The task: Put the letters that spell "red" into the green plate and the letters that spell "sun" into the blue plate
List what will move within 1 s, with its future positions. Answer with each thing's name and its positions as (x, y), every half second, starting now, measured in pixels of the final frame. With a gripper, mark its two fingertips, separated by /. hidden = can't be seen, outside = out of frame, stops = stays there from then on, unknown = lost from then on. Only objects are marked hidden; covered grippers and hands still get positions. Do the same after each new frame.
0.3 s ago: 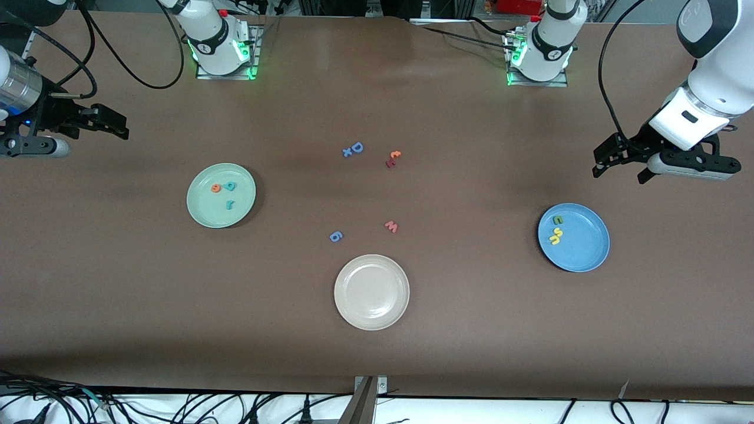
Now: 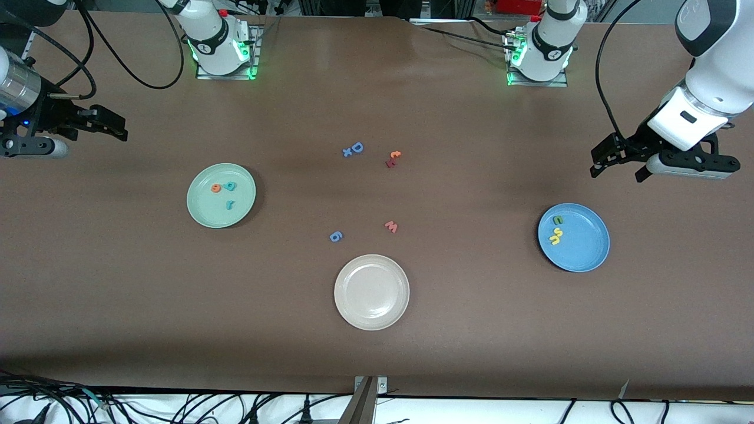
robot's right gripper: (79, 136)/(124, 137) (72, 147)/(119, 148) (72, 151)/(118, 152)

